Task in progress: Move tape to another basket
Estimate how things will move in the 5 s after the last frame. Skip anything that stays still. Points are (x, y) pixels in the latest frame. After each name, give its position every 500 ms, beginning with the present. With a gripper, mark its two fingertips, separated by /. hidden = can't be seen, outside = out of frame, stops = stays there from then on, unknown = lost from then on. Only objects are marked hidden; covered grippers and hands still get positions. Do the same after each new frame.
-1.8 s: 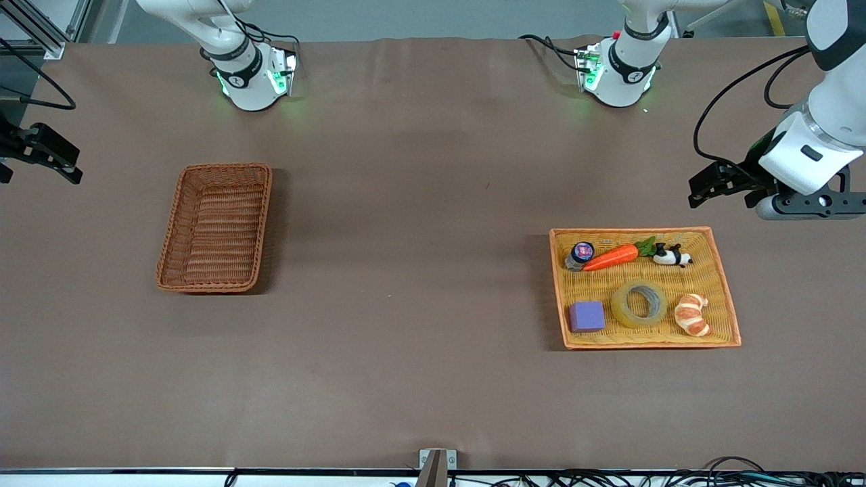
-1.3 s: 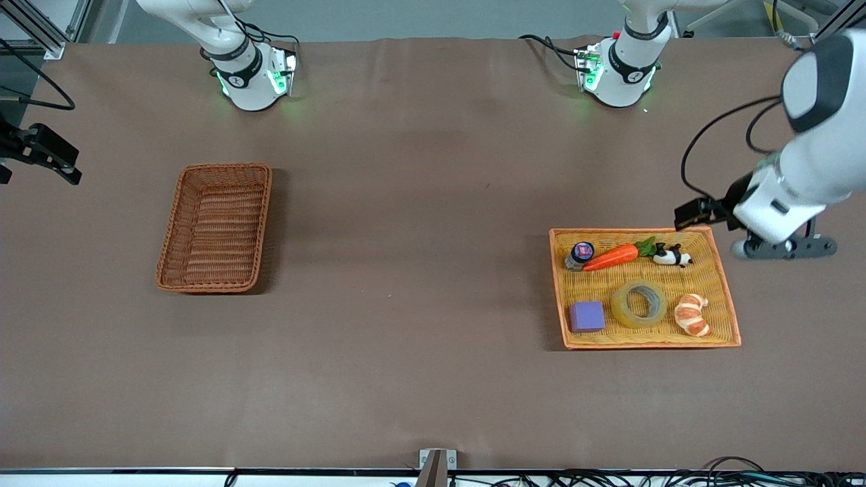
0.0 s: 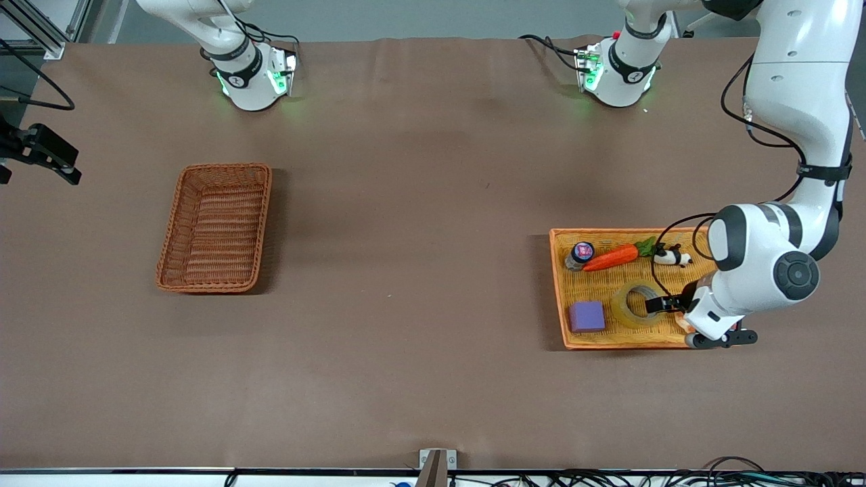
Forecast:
yellowish tape roll: (639, 304) (638, 304) (626, 298) (613, 293) (604, 288) hidden (402, 254) (388, 260) stops
robot's left gripper: (650, 309)/(687, 306) (637, 305)/(671, 303) (646, 304)/(656, 303) (662, 312)/(670, 311) (598, 286)/(607, 288) (466, 238)/(475, 241) (415, 249)/(423, 252) (388, 254)/(406, 263) (407, 246)/(445, 261) (516, 260)/(560, 275) (623, 238)/(675, 247)
robot's right gripper: (11, 179)/(76, 179) (11, 179)/(76, 180) (12, 179)/(76, 179) (11, 179)/(76, 180) (8, 179)/(72, 180) (13, 179)/(76, 180) (8, 179)/(72, 180) (21, 184)/(82, 184) (138, 247)/(189, 240) (284, 262)/(325, 259) (343, 261)/(379, 261)

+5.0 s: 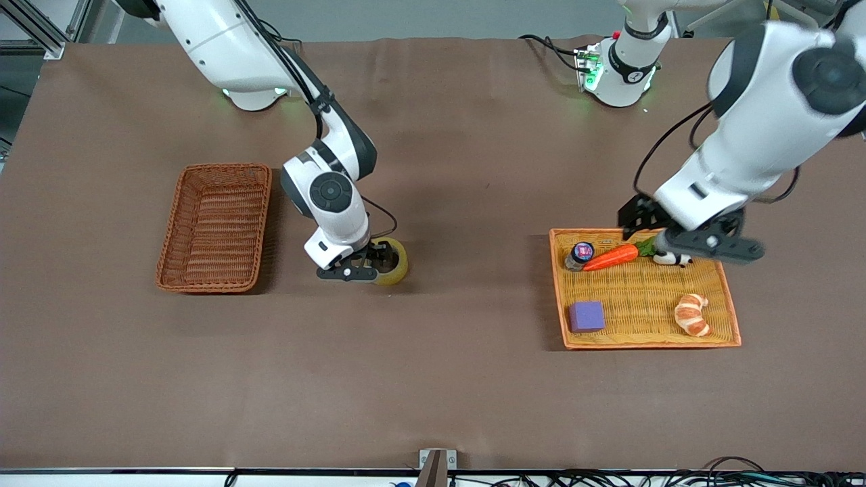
yellowish tape roll: (384, 261) (384, 261) (380, 264) (355, 267) (267, 259) (206, 236) (208, 222) (223, 221) stops
robot's left gripper: (626, 236)/(678, 245) (654, 205)/(709, 211) (681, 205)/(735, 207) (698, 200)/(754, 200) (707, 195)/(762, 194) (707, 196)/(761, 195) (713, 199)/(767, 198) (713, 202)/(766, 200) stops
robot's right gripper: (343, 261)/(379, 262) (348, 258)/(383, 261) (357, 260)/(373, 261) (341, 268)/(349, 269) (234, 265)/(244, 264) (167, 240)/(177, 237) (188, 230)/(196, 227) (200, 228)/(209, 224) (174, 255)/(207, 242) (124, 286)/(171, 270) (52, 222)/(108, 216)

